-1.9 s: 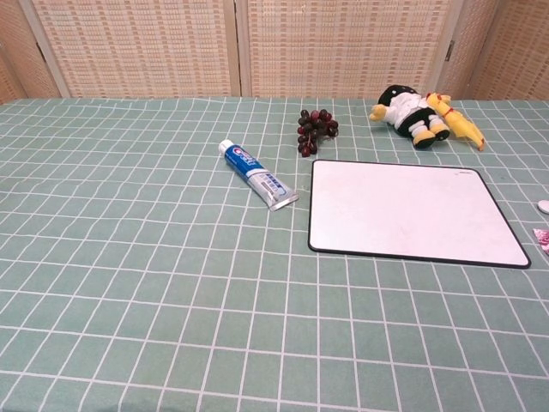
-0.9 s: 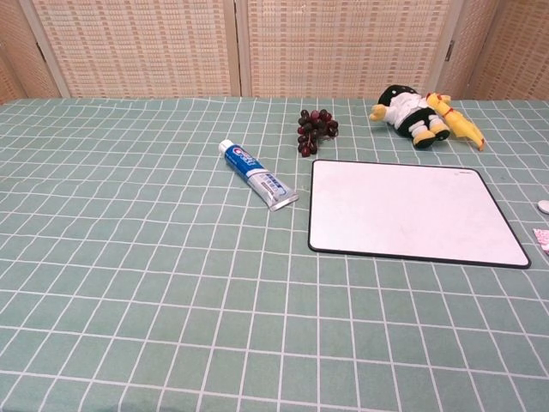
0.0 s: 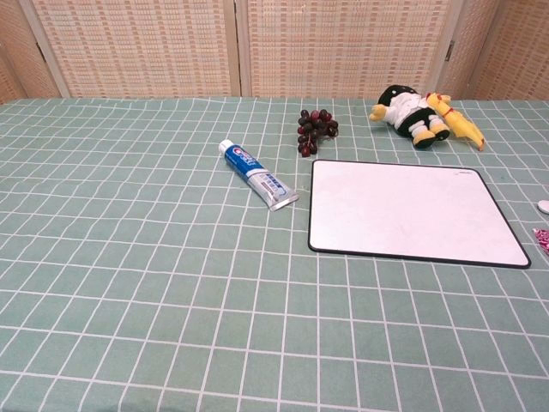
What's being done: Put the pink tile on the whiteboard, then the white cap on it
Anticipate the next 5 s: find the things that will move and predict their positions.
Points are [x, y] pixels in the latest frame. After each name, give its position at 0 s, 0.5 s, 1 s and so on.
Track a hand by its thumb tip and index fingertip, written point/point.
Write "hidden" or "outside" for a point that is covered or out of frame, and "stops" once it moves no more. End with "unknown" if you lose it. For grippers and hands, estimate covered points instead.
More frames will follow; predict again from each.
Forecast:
pink patterned tile: [545, 239] [545, 239] [545, 239] [545, 239] [545, 239] [545, 239] [542, 231] [497, 200] [436, 193] [418, 201] [416, 203]
robot hand: outside outside outside outside outside outside outside [520, 208]/[502, 178] [467, 208]/[453, 180] [451, 207]/[429, 162] [487, 192]/[464, 148]

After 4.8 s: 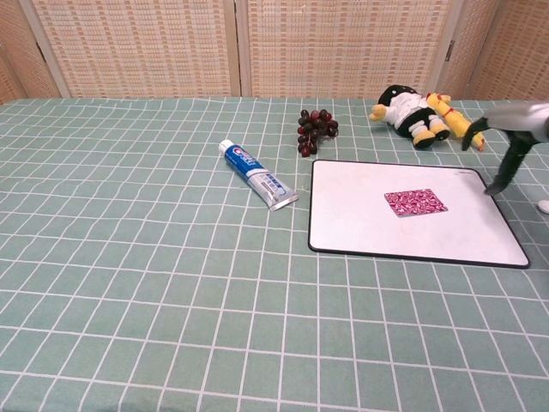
white round cap: [546, 207] [546, 207] [546, 207] [546, 207] [546, 207] [546, 207] [546, 207] [546, 207] [546, 207] [546, 206] [519, 187]
robot hand: [487, 192]/[464, 148] outside outside [547, 211]/[547, 187] outside [546, 214]/[545, 190] [546, 215]/[545, 192] [547, 217]/[547, 195] [546, 219]/[545, 198] [546, 219]/[547, 198] [517, 199]/[519, 179]

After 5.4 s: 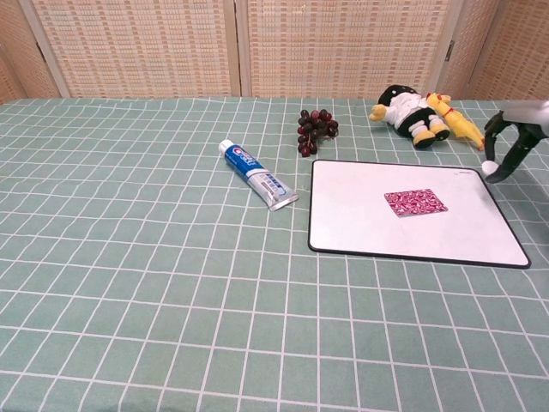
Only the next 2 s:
white round cap: [491, 168] [424, 195] [427, 200] stops
robot hand: [488, 179]/[491, 161] [425, 205]/[422, 184] [432, 206]/[416, 168] outside outside

